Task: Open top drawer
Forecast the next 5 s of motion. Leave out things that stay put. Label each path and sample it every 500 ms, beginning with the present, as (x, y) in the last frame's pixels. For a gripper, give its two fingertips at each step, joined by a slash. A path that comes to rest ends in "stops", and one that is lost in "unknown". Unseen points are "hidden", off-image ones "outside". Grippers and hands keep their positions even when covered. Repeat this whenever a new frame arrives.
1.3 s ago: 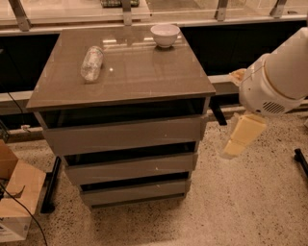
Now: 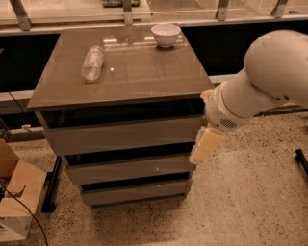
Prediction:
grey top drawer: (125, 132) (125, 132) (125, 132) (125, 132) (125, 132) (125, 132) (125, 133) (125, 136) stops
robot gripper with yellow fingers: (193, 161)/(202, 95) (181, 167)/(190, 110) (173, 165)/(182, 114) (167, 161)/(175, 115) (164, 155)/(172, 114) (163, 149)/(169, 115) (164, 142)/(167, 118) (164, 137)/(165, 122) (164, 136)/(164, 125) (163, 138)/(163, 126) (163, 150)/(163, 123)

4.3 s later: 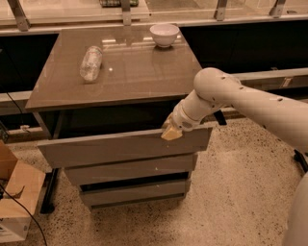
grey top drawer: (125, 138) (125, 138) (125, 138) (125, 138) (125, 141) (125, 144) (126, 147) (126, 147) (126, 148) (126, 151) (126, 156)
robot gripper with yellow fingers: (164, 137)/(163, 126) (163, 145)/(163, 124) (164, 154)/(165, 122) (166, 154)/(166, 123) (168, 152)/(167, 133) (171, 153)/(169, 141) (173, 157)/(170, 145) (172, 158)/(170, 145) (176, 171)/(173, 144) (179, 184)/(177, 148) (180, 186)/(178, 161)

